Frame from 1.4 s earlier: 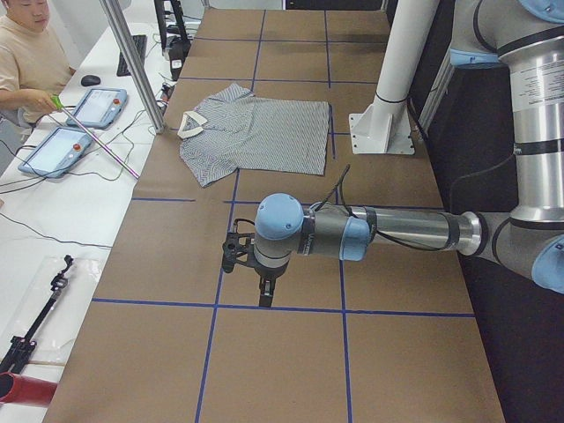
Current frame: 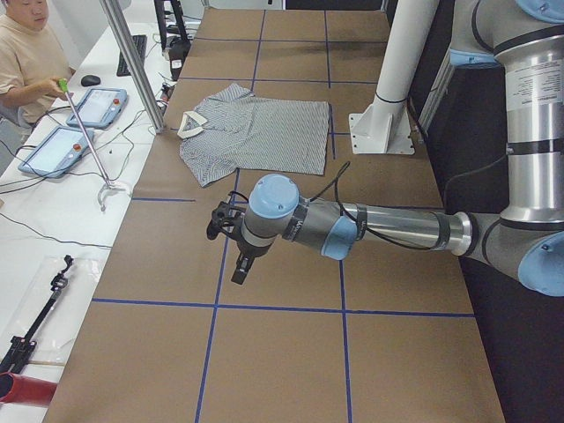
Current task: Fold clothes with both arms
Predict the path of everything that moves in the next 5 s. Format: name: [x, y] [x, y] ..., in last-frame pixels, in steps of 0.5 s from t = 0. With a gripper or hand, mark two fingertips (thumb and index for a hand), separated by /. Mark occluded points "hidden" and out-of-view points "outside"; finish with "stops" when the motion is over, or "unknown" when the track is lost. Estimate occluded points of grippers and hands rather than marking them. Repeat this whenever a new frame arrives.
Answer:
hand on the left: [61, 85]/[66, 94] [52, 96]/[55, 105] [44, 108]/[44, 116] [37, 118]/[34, 126] [36, 117]/[33, 125] [36, 117]/[33, 125] [36, 118]/[34, 126] [37, 118]/[35, 126] [40, 113]/[40, 120] [43, 108]/[46, 114] outside
robot's left gripper: [236, 277]/[249, 247] [192, 253]/[214, 229] [193, 237]/[216, 216] stops
robot's right gripper: [270, 5]/outside [256, 7]/outside [244, 33]/[243, 26] [236, 70]/[238, 65] [237, 84]/[238, 79] [236, 86]/[237, 82] [234, 87]/[235, 84] [232, 84]/[232, 84] [226, 89]/[226, 89] [221, 103]/[221, 103] [223, 110]/[224, 108]

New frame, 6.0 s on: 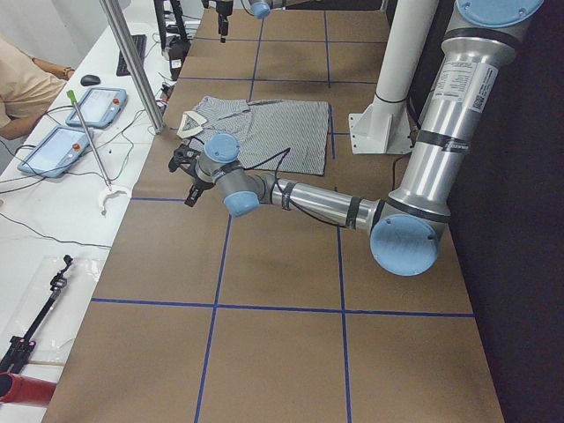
robot's left gripper: [190, 203]/[201, 184] [184, 193]/[191, 178] [193, 188]/[197, 175] [197, 186]/[200, 175] [200, 187]/[202, 177] [202, 186]/[204, 178] [203, 181]/[203, 181] [202, 157]/[202, 157] [211, 136]/[211, 136] [218, 132]/[218, 126] [226, 129]/[230, 113]
robot's right gripper: [223, 44]/[221, 36] [229, 28]/[225, 21] [229, 28]/[226, 21] [229, 28]/[226, 21] [229, 28]/[226, 21] [229, 28]/[226, 21] [230, 28]/[226, 21] [229, 28]/[226, 21] [230, 28]/[226, 21] [230, 28]/[226, 21] [232, 35]/[231, 28]

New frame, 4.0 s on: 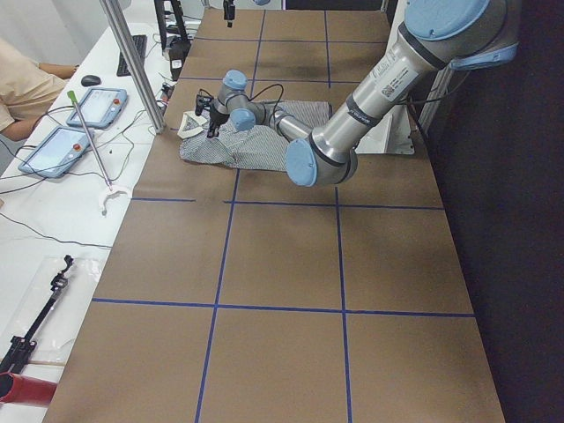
hand on the right: outside outside [14, 32]/[14, 25] [11, 33]/[11, 26] [7, 36]/[6, 29] [2, 38]/[1, 31] [2, 37]/[0, 31] [2, 35]/[0, 28] [2, 31]/[1, 23] stops
robot's left gripper: [211, 136]/[211, 136] [218, 132]/[218, 126] [226, 129]/[231, 113] [249, 133]/[255, 116] [296, 152]/[297, 133] [314, 169]/[313, 155] [317, 176]/[316, 164] [319, 176]/[319, 164] [320, 171]/[319, 167] [320, 165]/[320, 164] [320, 160]/[320, 160]
robot's right gripper: [230, 28]/[226, 21] [230, 28]/[226, 21] [232, 35]/[231, 29] [262, 73]/[265, 66] [302, 95]/[304, 88] [308, 96]/[310, 88] [308, 96]/[310, 88] [307, 96]/[310, 88] [308, 96]/[310, 89] [311, 101]/[313, 94] [318, 105]/[320, 99]

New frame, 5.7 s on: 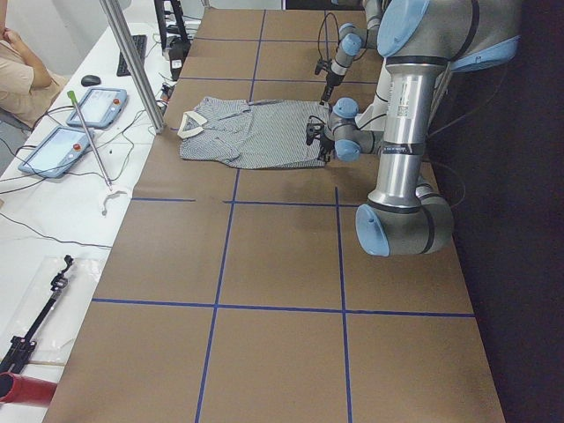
striped polo shirt: [254, 134] [254, 134] [254, 134] [255, 132] [267, 127] [271, 125] [265, 128] [260, 131] [258, 132] stops
hand on the right: [4, 37]/[4, 29] [4, 37]/[2, 30] [4, 38]/[1, 31] [4, 37]/[3, 31] [9, 26]/[13, 17] [11, 20]/[16, 10] [10, 22]/[11, 12] [8, 24]/[7, 13] [6, 25]/[4, 15] stops
robot's left gripper: [320, 159]/[320, 158] [320, 158]/[320, 158] [320, 158]/[320, 157] [321, 151]/[321, 151] [338, 115]/[338, 115] [330, 104]/[330, 103] [280, 113]/[280, 113] [241, 133]/[241, 132] [222, 155]/[222, 155] [222, 160]/[222, 159] [227, 158]/[231, 146]
robot's right gripper: [321, 105]/[322, 100] [321, 105]/[322, 102] [322, 105]/[322, 103] [322, 97]/[322, 97] [331, 62]/[331, 62] [328, 52]/[328, 52] [283, 54]/[283, 54] [250, 73]/[250, 73] [233, 90]/[233, 90] [233, 96]/[234, 94] [228, 89]/[230, 81]

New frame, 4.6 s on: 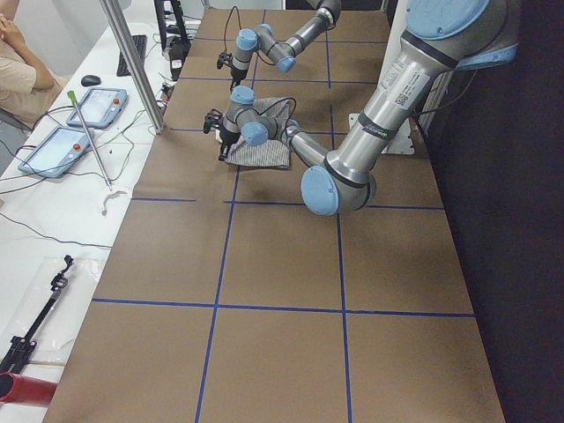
striped polo shirt: [256, 133] [256, 133] [256, 133] [256, 133] [256, 133] [254, 134] [245, 144] [238, 151] [233, 155] [228, 159] [226, 161]
hand on the right: [3, 26]/[1, 17] [3, 23]/[1, 14] [3, 21]/[2, 11] [4, 19]/[3, 8] [5, 17]/[4, 6] [5, 16]/[5, 5] [4, 20]/[4, 11] [3, 23]/[3, 15] [3, 25]/[2, 16] [3, 26]/[2, 17] [15, 18]/[17, 9]
robot's left gripper: [222, 159]/[222, 158] [230, 159]/[235, 144] [267, 167]/[270, 150] [283, 165]/[283, 156] [285, 166]/[285, 160] [284, 166]/[284, 166] [243, 183]/[243, 183] [191, 187]/[191, 187] [179, 191]/[180, 188] [183, 190]/[193, 177] [183, 190]/[194, 176]
robot's right gripper: [233, 96]/[234, 94] [229, 86]/[230, 77] [234, 77]/[234, 66] [234, 76]/[234, 65] [235, 76]/[235, 65] [235, 76]/[235, 65] [235, 76]/[235, 65] [235, 76]/[235, 65] [235, 78]/[236, 67] [230, 95]/[235, 85] [225, 118]/[232, 113]

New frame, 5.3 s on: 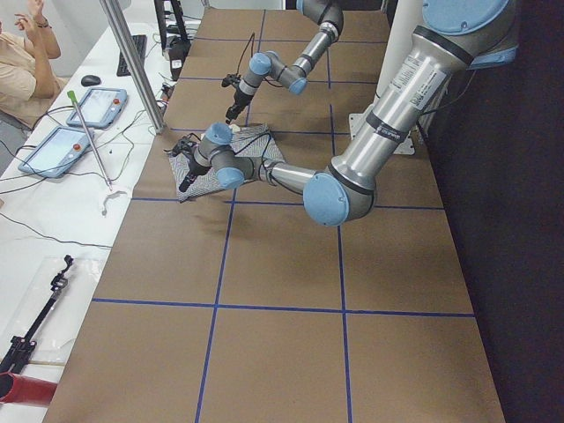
striped polo shirt: [226, 161] [226, 161] [226, 161] [233, 150] [250, 134] [256, 130] stops
hand on the left: [19, 24]/[16, 15] [33, 43]/[37, 41] [48, 62]/[58, 67] [51, 64]/[60, 71] [9, 43]/[7, 36] [9, 42]/[6, 35] [9, 43]/[6, 36] [9, 44]/[6, 37] [13, 40]/[11, 34] [28, 27]/[31, 21] [43, 13]/[51, 8]
hand on the right: [29, 8]/[33, 0] [28, 6]/[32, 0] [27, 4]/[31, 0] outside outside outside outside outside outside outside [43, 63]/[41, 71]
robot's right gripper: [227, 124]/[234, 120] [230, 128]/[236, 123] [233, 126]/[233, 126] [243, 116]/[244, 116] [269, 106]/[269, 106] [276, 105]/[277, 104] [282, 100]/[284, 92] [297, 108]/[297, 94] [302, 116]/[297, 105] [304, 119]/[299, 110] [306, 119]/[302, 113]

